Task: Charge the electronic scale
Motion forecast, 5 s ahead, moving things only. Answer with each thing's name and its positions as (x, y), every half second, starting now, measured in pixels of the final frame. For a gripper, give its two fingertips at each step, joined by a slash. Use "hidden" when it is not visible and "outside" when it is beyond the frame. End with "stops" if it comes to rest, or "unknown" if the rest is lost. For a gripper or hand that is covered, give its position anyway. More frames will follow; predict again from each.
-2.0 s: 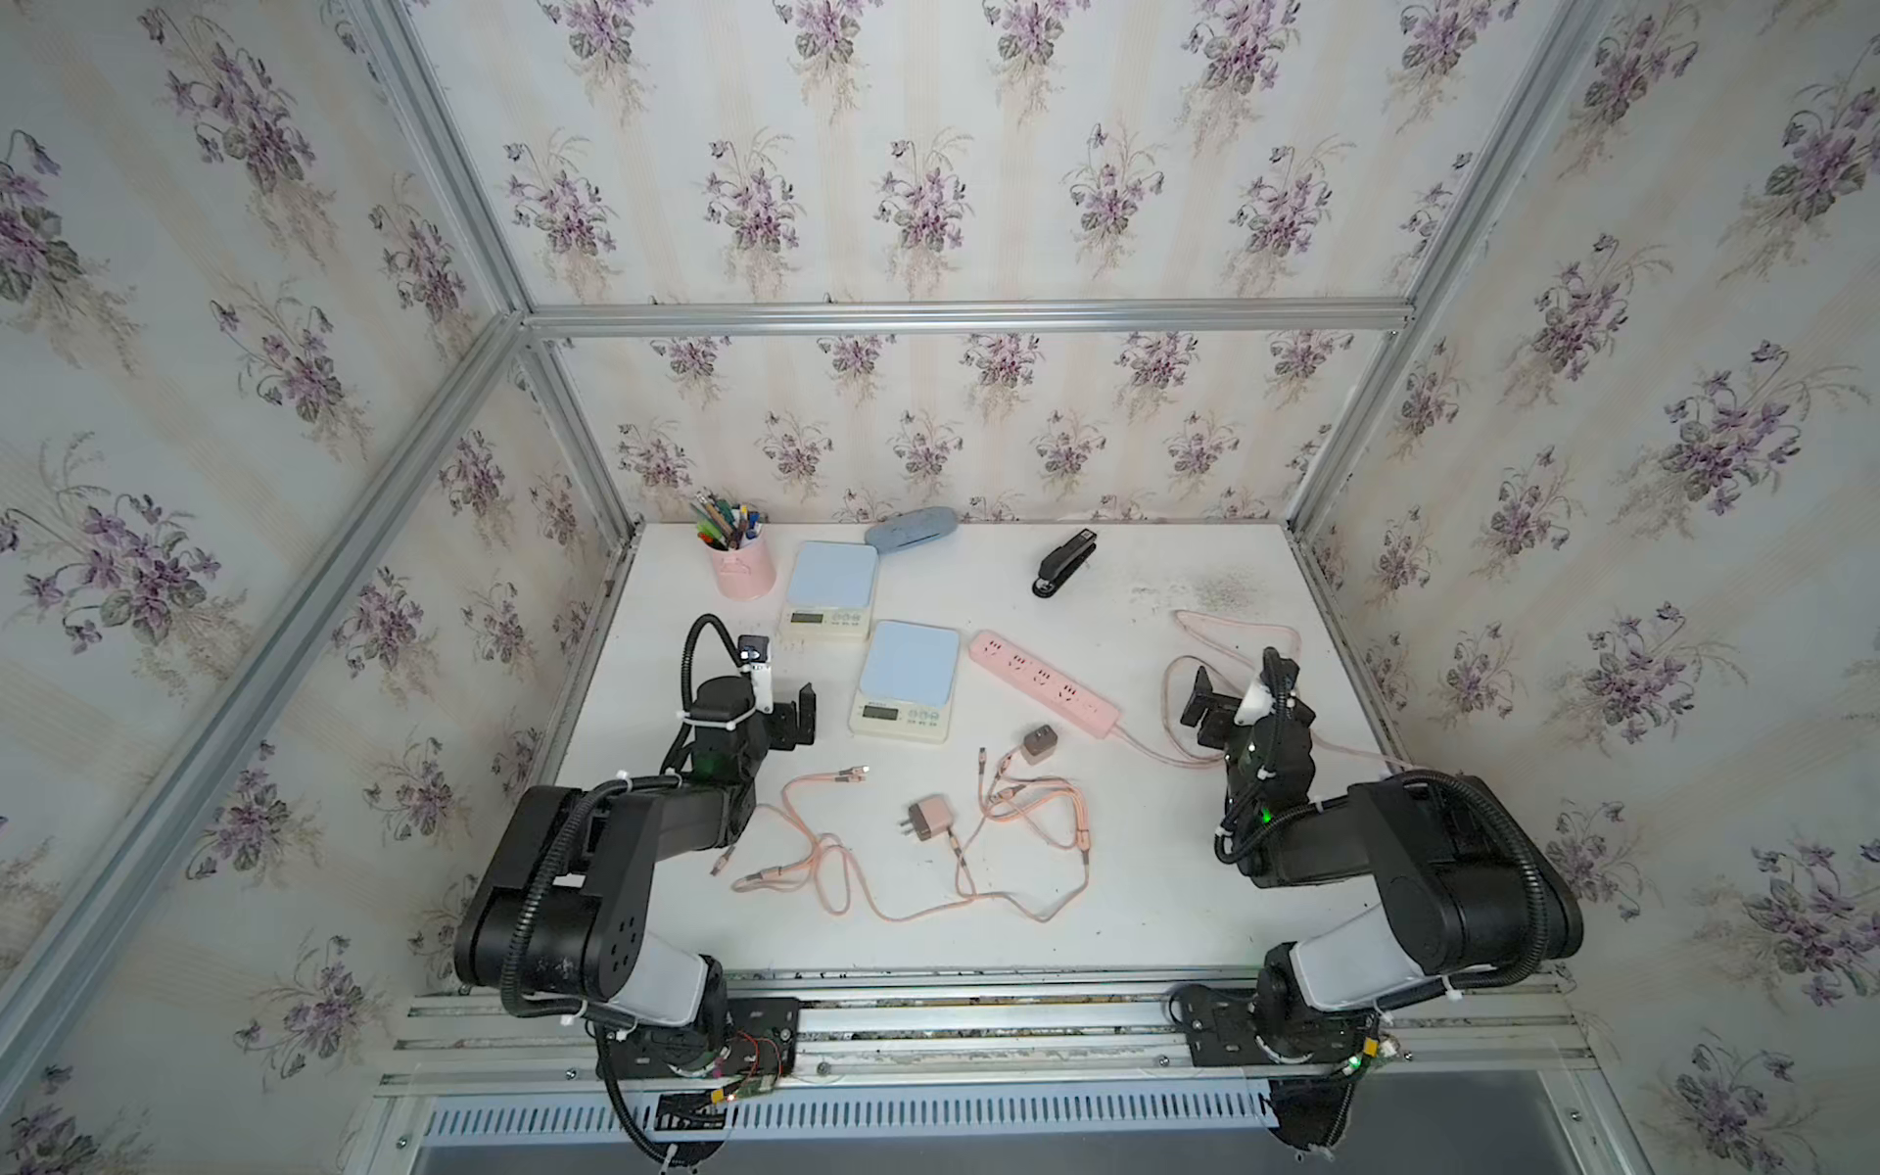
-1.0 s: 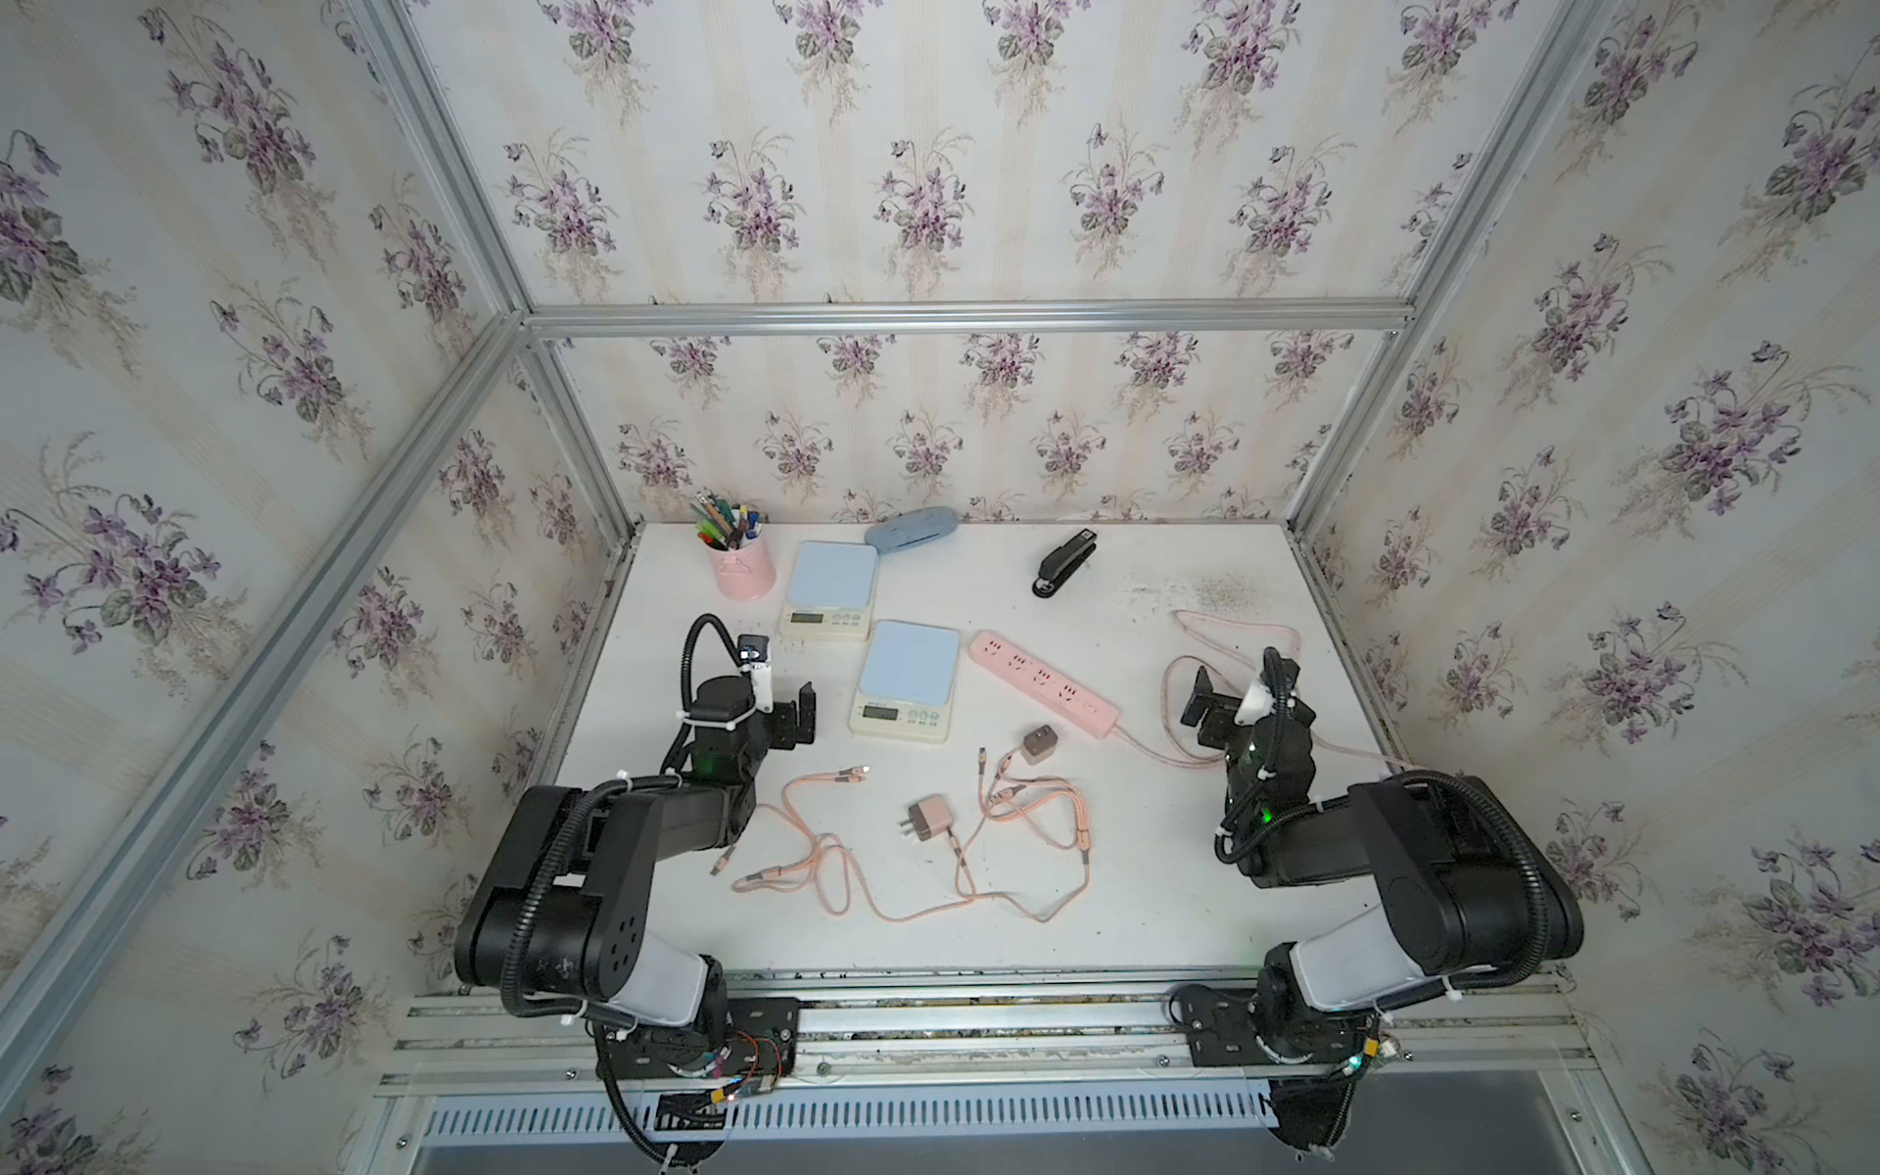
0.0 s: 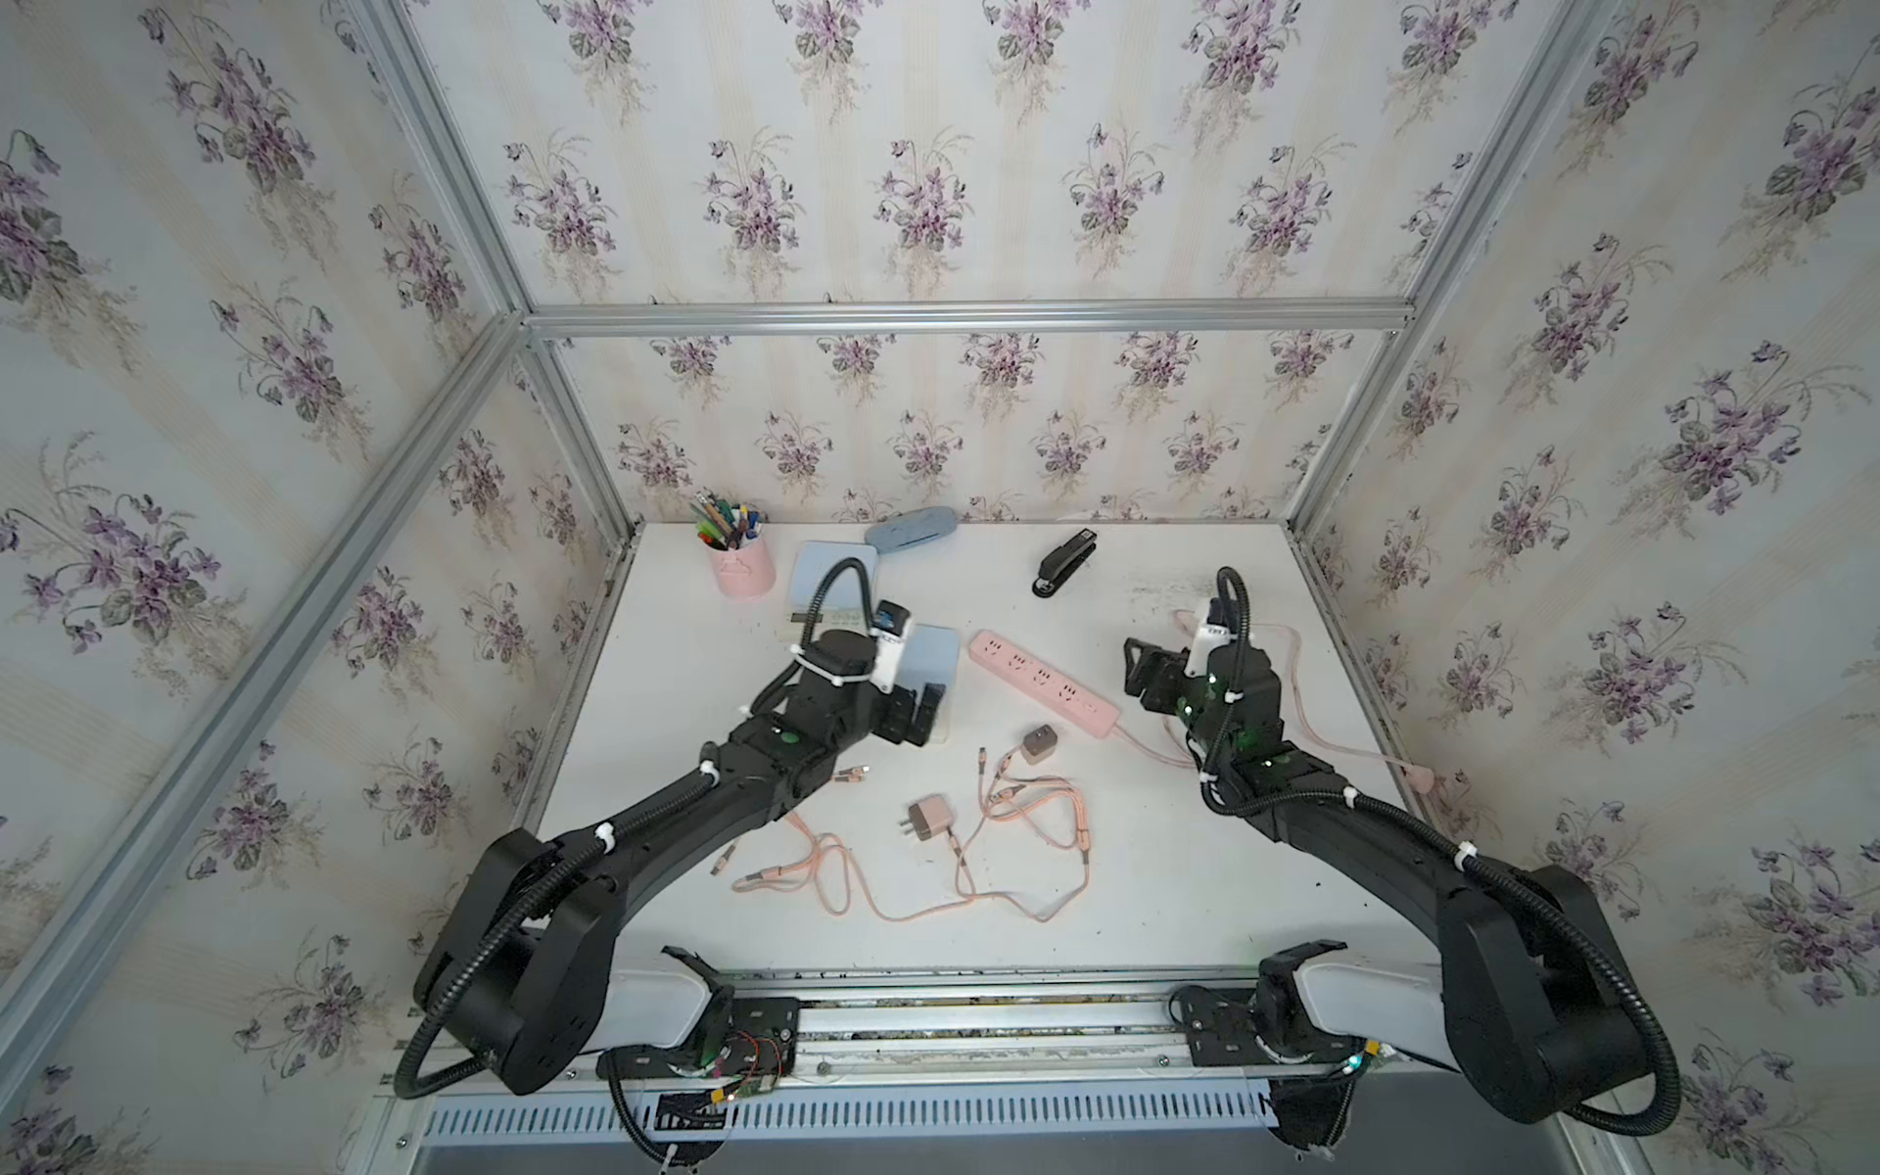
pink USB charger: (1037, 743) (1037, 743) hidden (1016, 632) (1042, 601) (1049, 577) (1049, 556) (1049, 535) (1026, 616) hidden hidden
robot's left gripper: (872, 662)/(937, 689) (1020, 730)/(1055, 766) (1045, 736)/(1057, 747) (1024, 653)/(1037, 661) (1032, 591)/(1037, 591) (1042, 585)/(1045, 583) (1047, 590)/(1050, 588) (998, 575)/(1024, 582) (988, 614)/(1027, 678) (1036, 626)/(1048, 659) (1033, 631)/(1047, 662)
robot's right gripper: (1132, 642)/(1186, 654) (1112, 706)/(1159, 720) (1108, 736)/(1153, 750) (1102, 681)/(1135, 691) (1089, 640)/(1092, 637) (1066, 617)/(1063, 617) (1061, 596)/(1059, 597) (1055, 536)/(1063, 534) (1051, 607)/(1062, 604) (1040, 637)/(1049, 634) (1034, 646)/(1051, 646)

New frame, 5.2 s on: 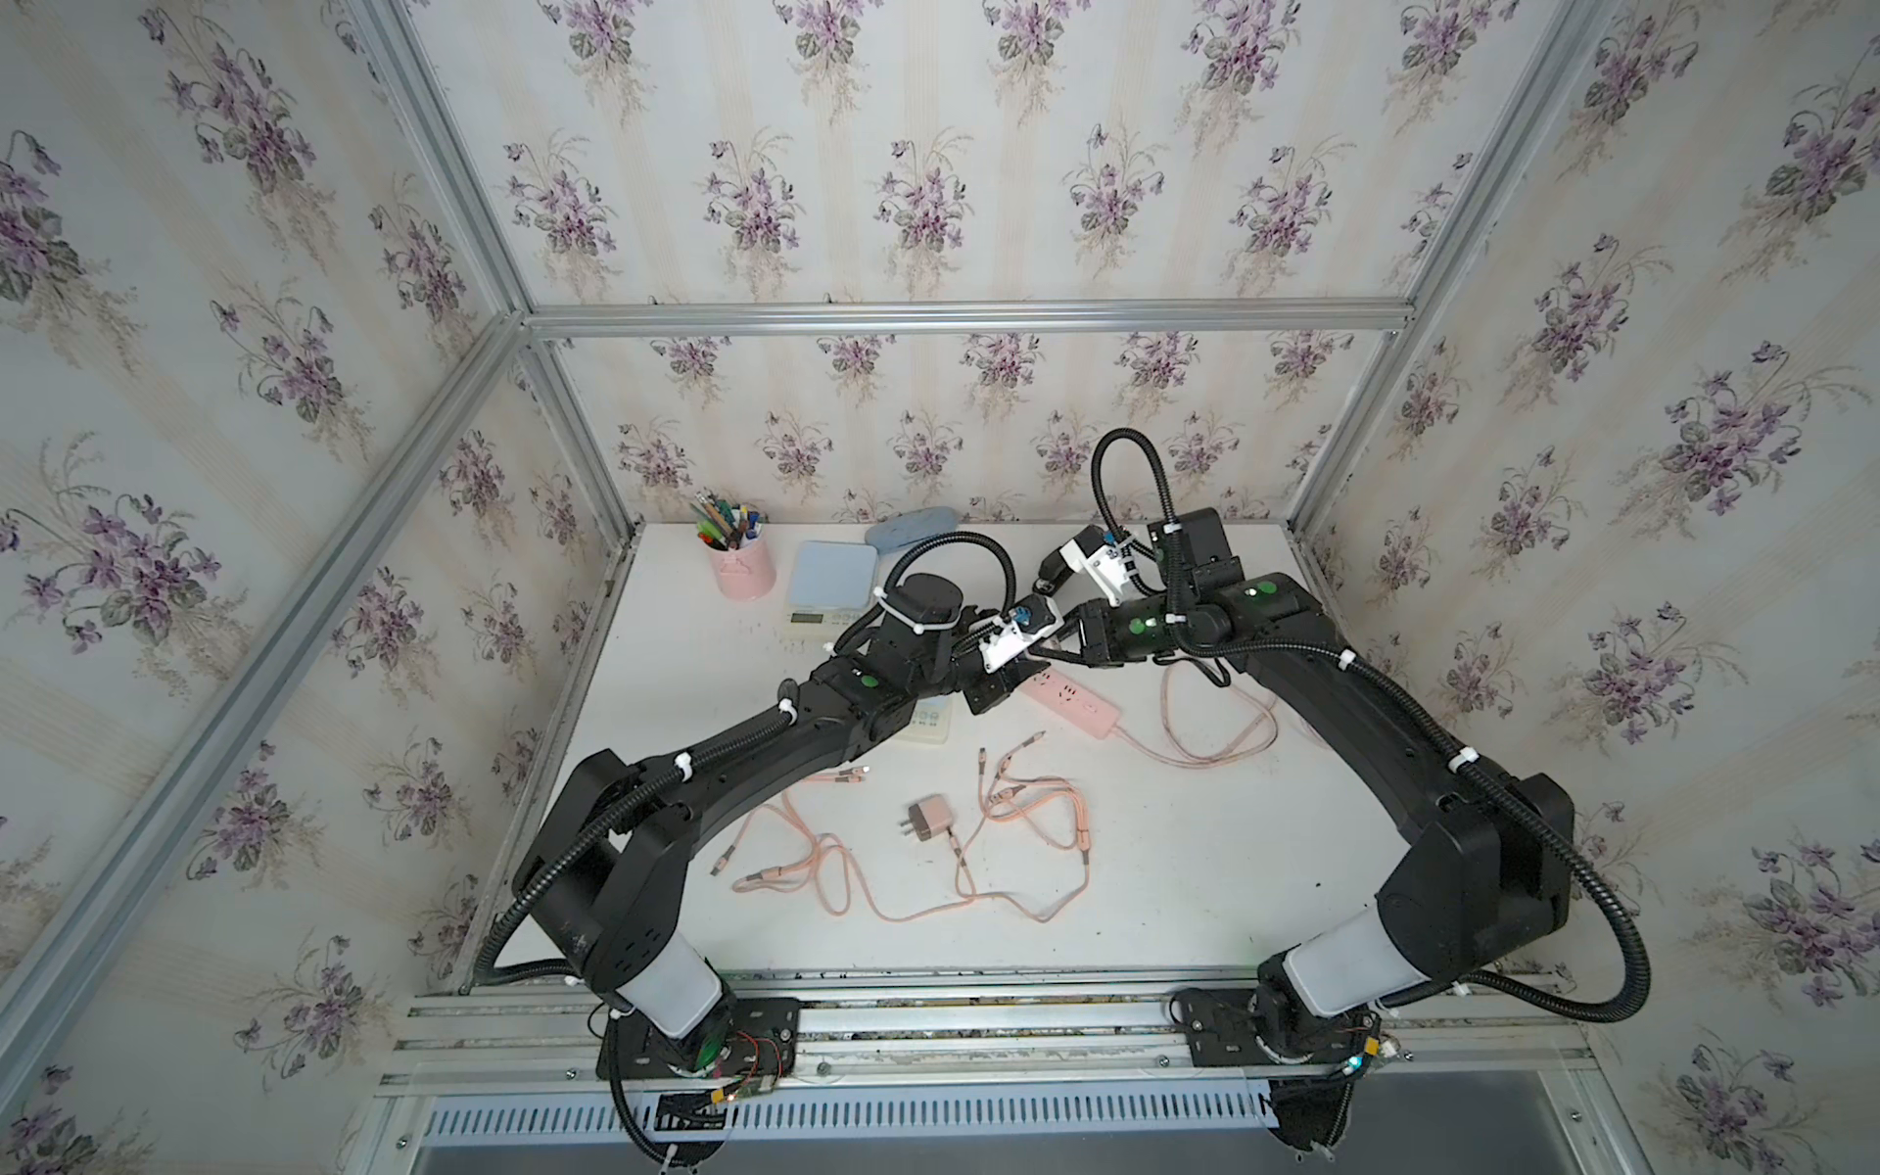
robot's left gripper: (1032, 633)/(1046, 663) (995, 614)/(1032, 665) (1005, 650)/(1041, 688) (1001, 674)/(1035, 703) (1002, 680)/(1035, 706) (1003, 679)/(1036, 706) (1002, 682)/(1035, 708) (1000, 686)/(1033, 712) (975, 677)/(1009, 701) (958, 658)/(996, 681) (946, 643)/(984, 658)
robot's right gripper: (1037, 648)/(1042, 649) (1073, 633)/(1085, 626) (1072, 641)/(1081, 632) (1077, 678)/(1086, 669) (1079, 678)/(1087, 668) (1076, 681)/(1083, 671) (1082, 686)/(1090, 675) (1075, 704)/(1083, 693) (1074, 703)/(1081, 691) (1057, 669)/(1072, 649) (1080, 668)/(1102, 658)

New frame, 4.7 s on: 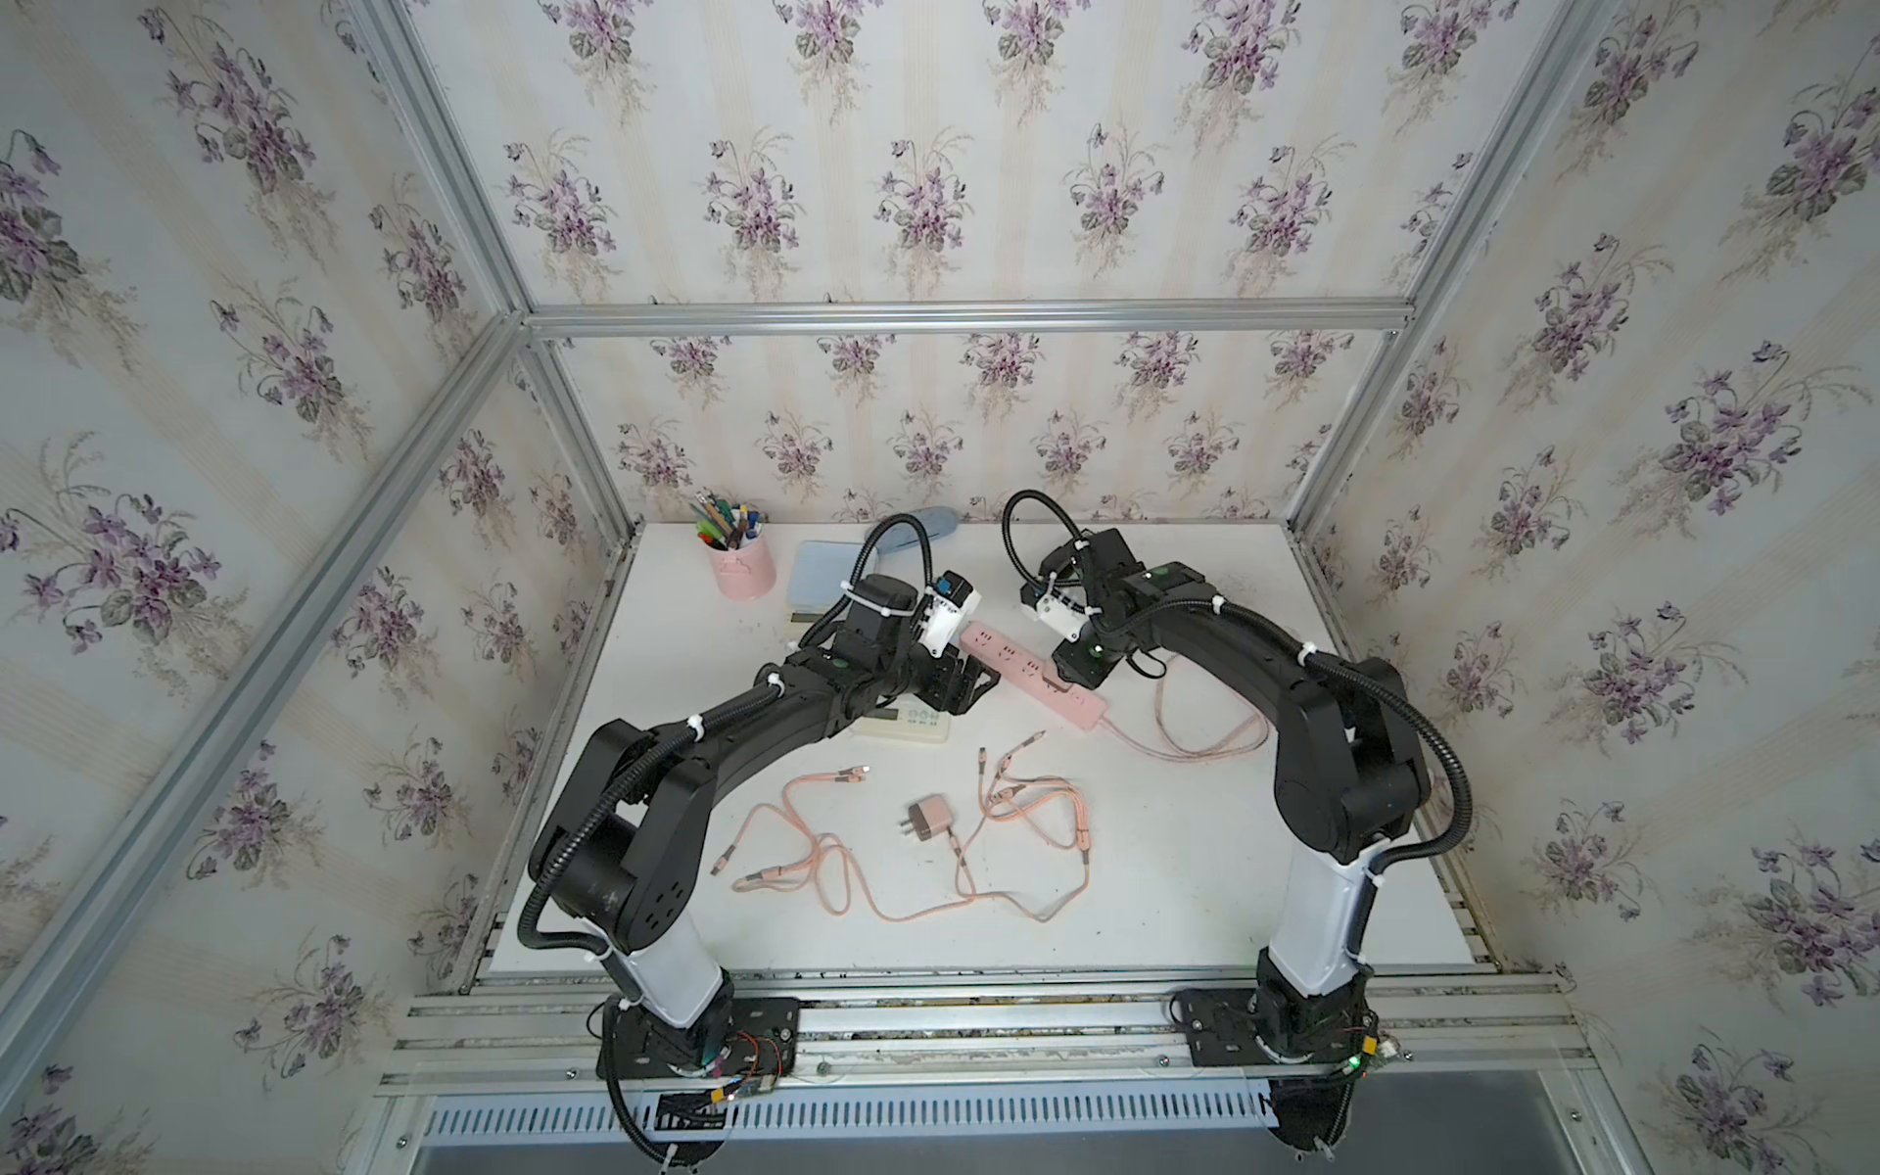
pink multi-head USB cable: (1028, 828) (1028, 828) (1028, 828) (1028, 828) (1028, 822) (1026, 822) (1032, 808) (1062, 790) (1085, 788) (1097, 794) (1101, 797)
robot's left gripper: (957, 653)/(995, 677) (951, 645)/(986, 653) (936, 678)/(971, 687) (931, 714)/(966, 736) (949, 751)/(982, 783) (948, 766)/(982, 801) (936, 761)/(974, 794) (967, 742)/(997, 772) (1014, 716)/(1039, 742) (1010, 737)/(1031, 758) (1014, 747)/(1017, 752)
robot's right gripper: (1066, 675)/(1082, 655) (1076, 719)/(1092, 716) (1091, 710)/(1098, 710) (1059, 771)/(1092, 766) (1074, 791)/(1107, 789) (1060, 796)/(1092, 791) (1092, 761)/(1094, 760) (1130, 734)/(1133, 734) (1154, 771)/(1191, 775) (1147, 743)/(1183, 749) (1148, 716)/(1181, 726)

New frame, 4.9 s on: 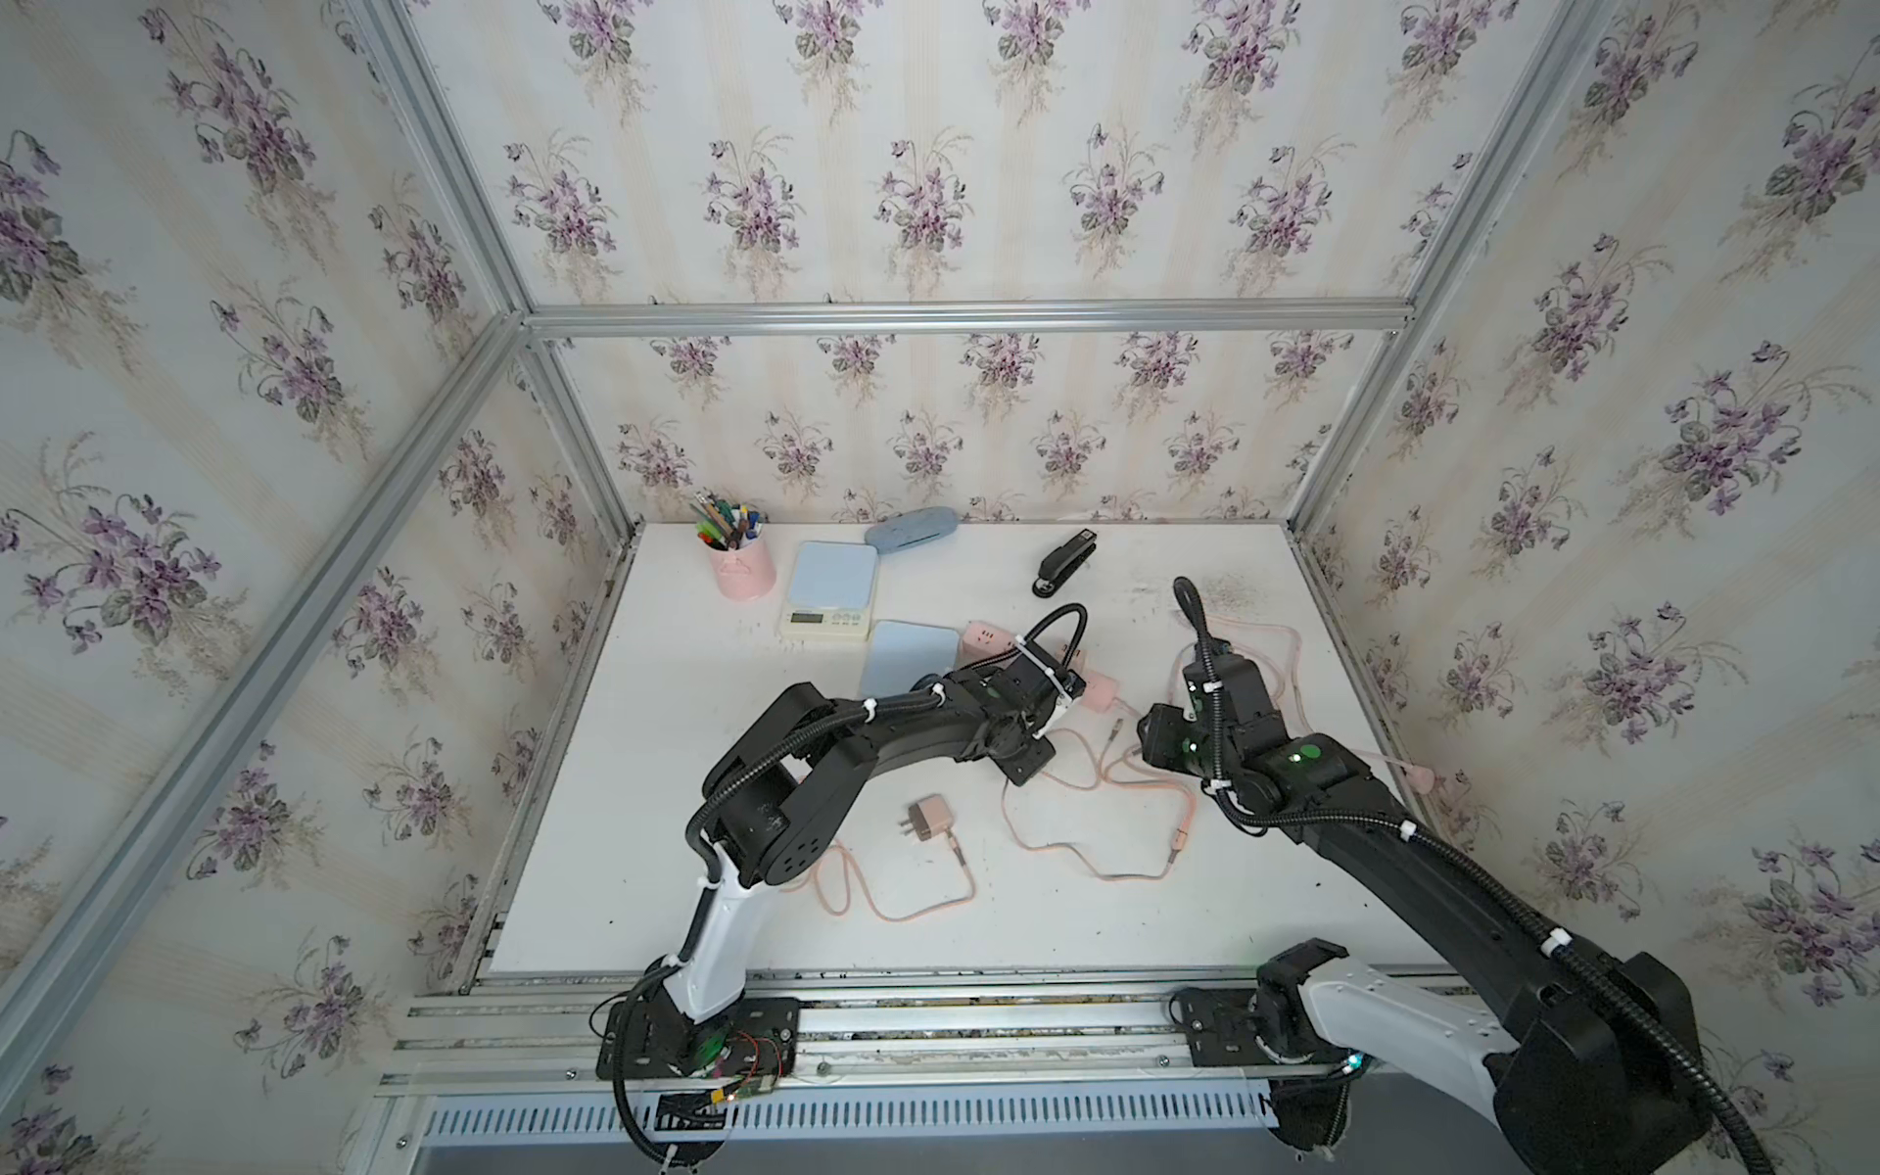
robot's left gripper: (1019, 746)/(1025, 753) (1003, 738)/(1007, 743) (1021, 726)/(1024, 731) (1017, 704)/(1033, 737) (1017, 689)/(1030, 726) (1033, 718)/(1039, 742) (1022, 717)/(1026, 728) (1023, 709)/(1027, 720) (1014, 712)/(1018, 723) (1005, 616)/(1035, 654) (994, 590)/(1023, 601)
robot's right gripper: (1144, 726)/(1178, 734) (1102, 713)/(1133, 723) (1048, 699)/(1072, 709) (1045, 695)/(1046, 695) (1058, 692)/(1059, 691) (1050, 701)/(1051, 699) (1046, 701)/(1051, 691) (1028, 700)/(1043, 693) (1016, 707)/(1018, 707) (1077, 656)/(1081, 656) (1097, 721)/(1100, 723)

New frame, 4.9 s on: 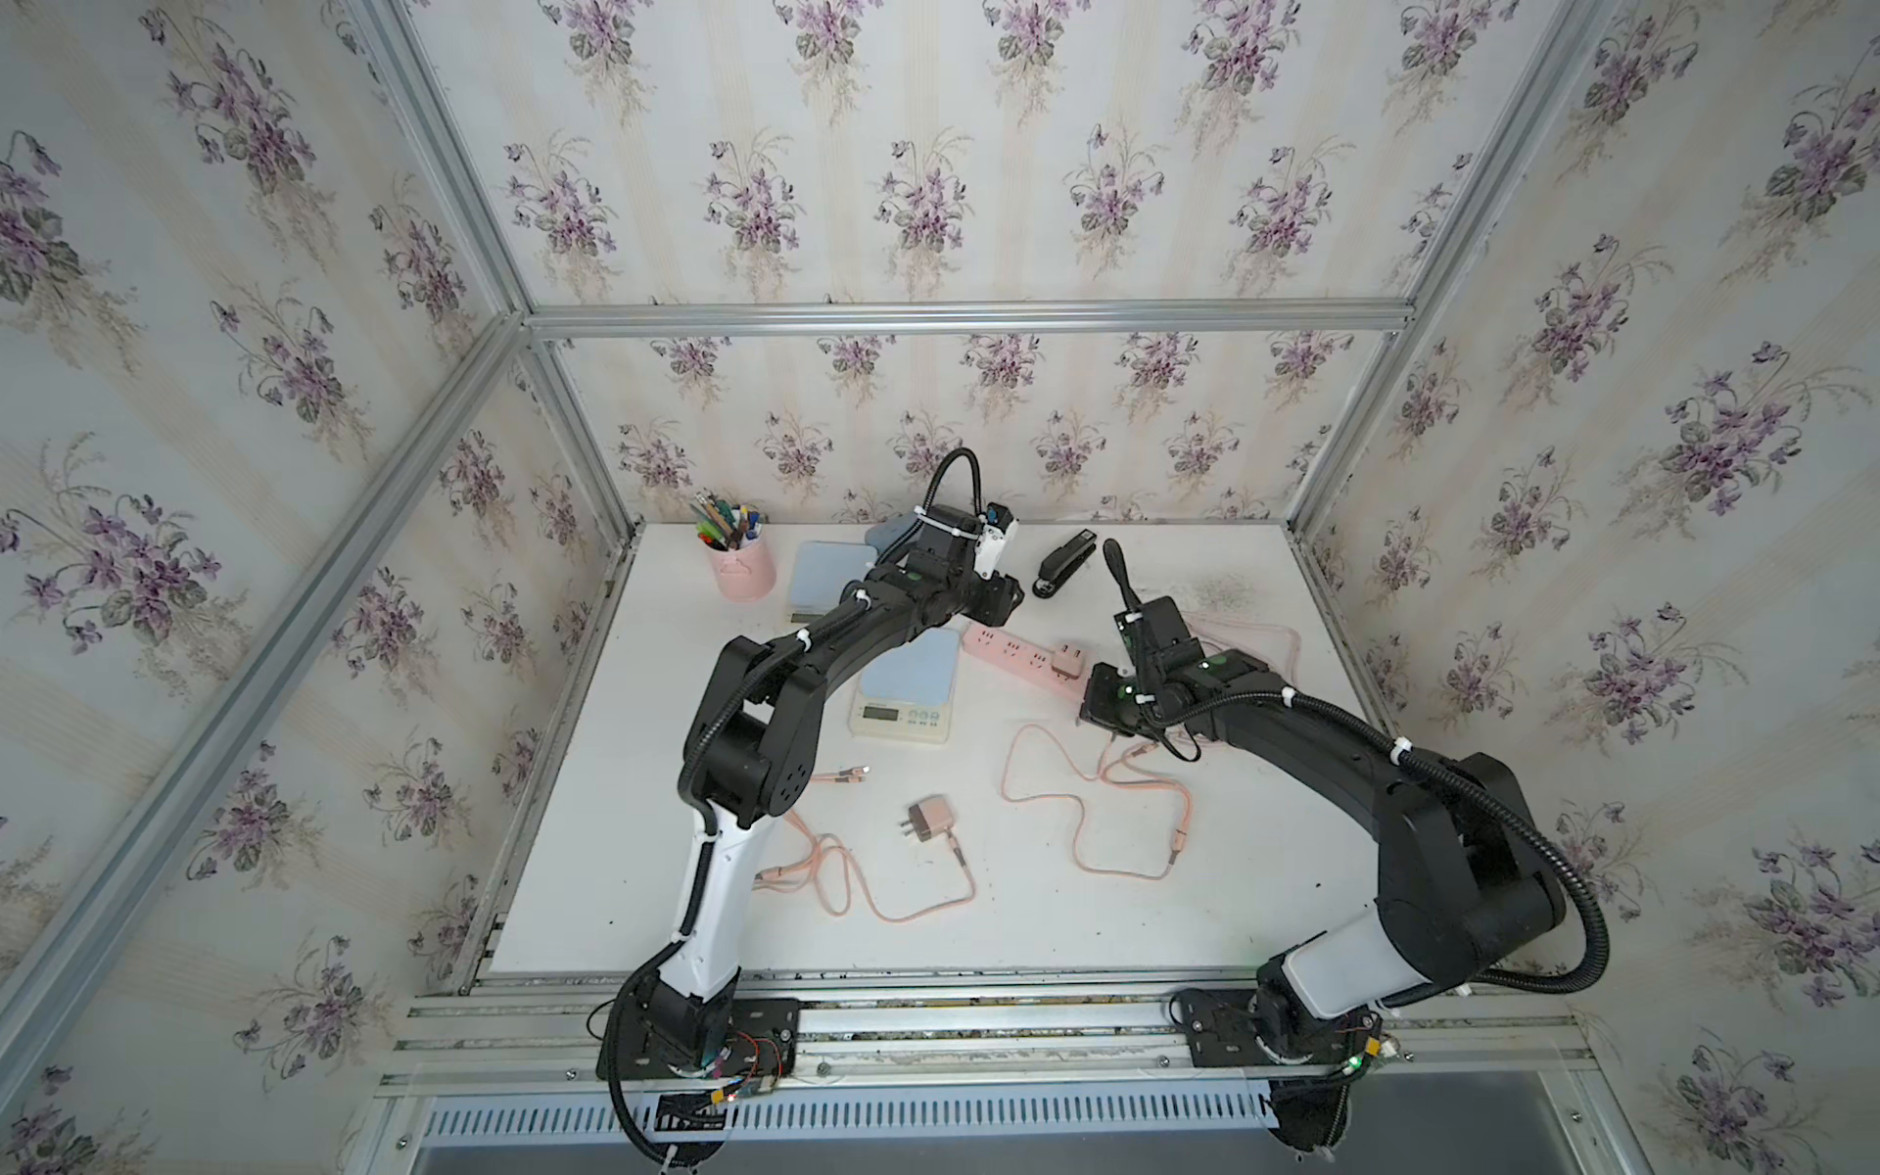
blue-topped electronic scale: (908, 679) (905, 679) (902, 679) (900, 681) (897, 686) (892, 695) (881, 708) stops
robot's left gripper: (993, 583)/(1022, 596) (992, 624)/(1017, 633) (965, 678)/(990, 687) (972, 626)/(999, 633) (980, 617)/(1006, 623) (970, 647)/(992, 653) (953, 676)/(977, 681) (950, 682)/(977, 688) (1013, 631)/(1036, 652) (1045, 639)/(1057, 656) (1054, 639)/(1061, 649)
robot's right gripper: (1090, 708)/(1093, 710) (1121, 734)/(1124, 736) (1115, 712)/(1118, 713) (1121, 711)/(1124, 712) (1120, 729)/(1123, 730) (1118, 696)/(1121, 697) (1088, 658)/(1091, 658) (1077, 651)/(1081, 651) (1056, 641)/(1059, 642) stops

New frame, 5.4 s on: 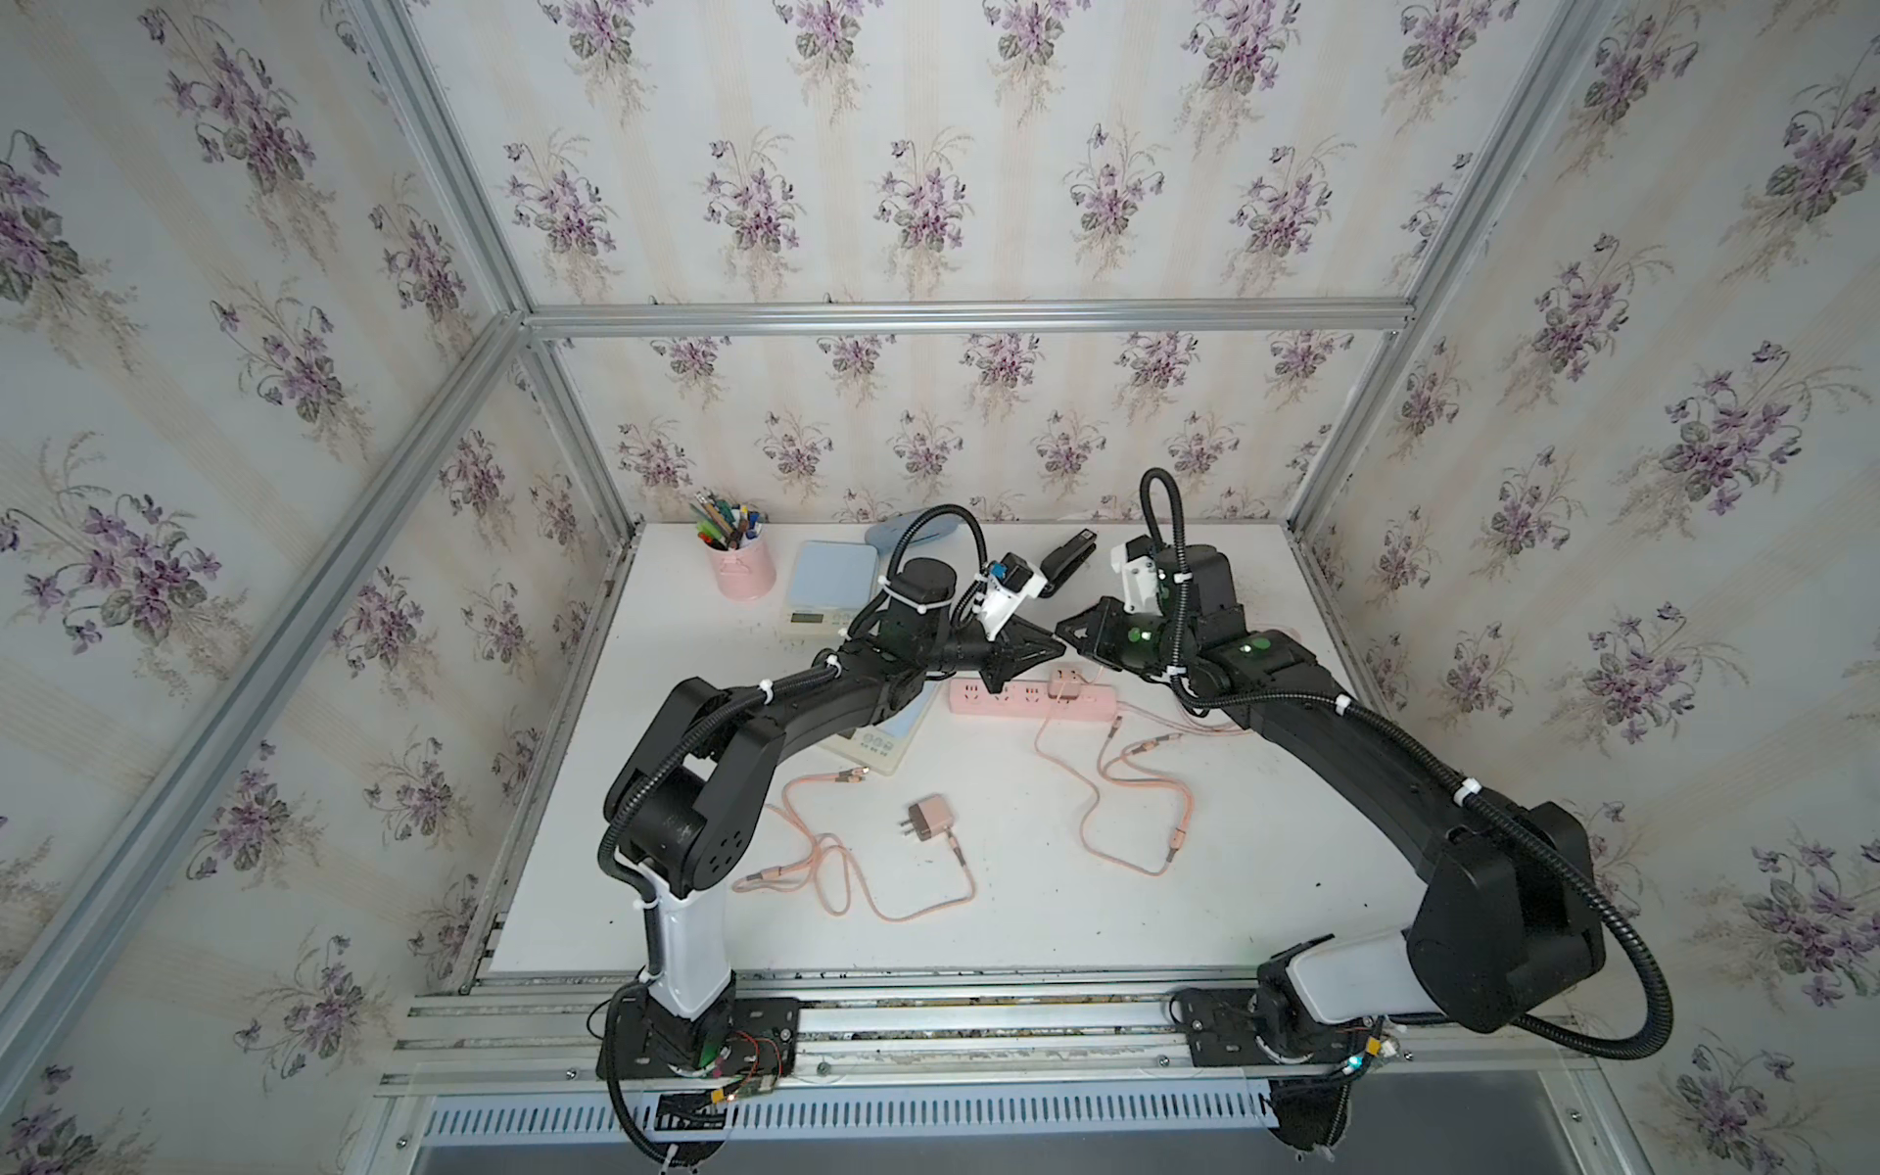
robot's left gripper: (1058, 642)/(1059, 644) (1052, 645)/(1056, 652) (1056, 656)/(1059, 664) (1031, 638)/(1051, 672) (997, 648)/(1023, 664) (989, 667)/(1016, 682) (989, 674)/(1017, 689) (990, 674)/(1015, 687) (991, 674)/(1016, 688) (989, 671)/(1017, 686) (979, 654)/(1009, 671)
robot's right gripper: (1060, 629)/(1063, 630) (1047, 635)/(1065, 643) (1050, 646)/(1062, 650) (1076, 649)/(1079, 650) (1084, 649)/(1087, 650) (1077, 660)/(1081, 661) (1083, 659)/(1087, 659) (1083, 655)/(1087, 656) (1075, 668)/(1079, 669) (1061, 664)/(1082, 667) (1107, 621)/(1149, 632)

